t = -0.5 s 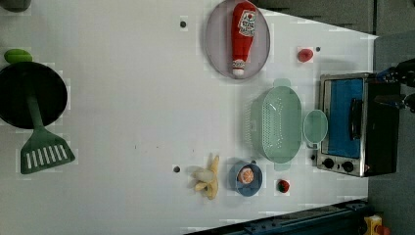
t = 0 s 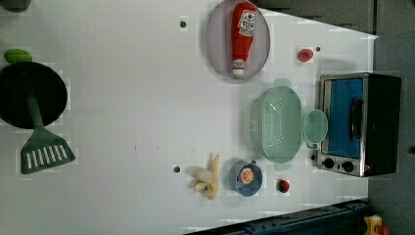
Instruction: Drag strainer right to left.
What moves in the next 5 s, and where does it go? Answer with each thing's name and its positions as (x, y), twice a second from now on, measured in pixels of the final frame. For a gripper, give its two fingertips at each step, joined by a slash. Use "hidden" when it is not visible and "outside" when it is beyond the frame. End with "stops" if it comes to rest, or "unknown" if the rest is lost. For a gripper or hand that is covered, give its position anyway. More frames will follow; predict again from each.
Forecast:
green oval strainer: (275, 125) (275, 125) (275, 125) (274, 124) (274, 123) (270, 122) (258, 121) (243, 122) (224, 125) (208, 124) (190, 124)
black robot gripper: outside outside (297, 126)/(307, 152) (285, 123)/(293, 151) (270, 120)/(274, 149) (255, 117)/(256, 147) (240, 117)/(240, 148) (224, 119)/(222, 150) (197, 120)/(198, 152) (181, 117)/(183, 149) (161, 115)/(165, 148)

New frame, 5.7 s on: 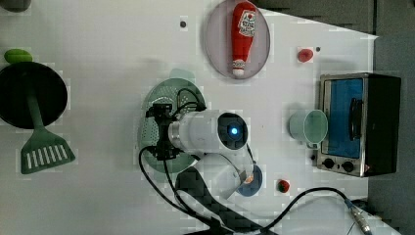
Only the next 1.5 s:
black robot gripper: (145, 115)/(146, 149) (139, 115)/(143, 150) (200, 106)/(211, 144) (339, 69)/(342, 108)

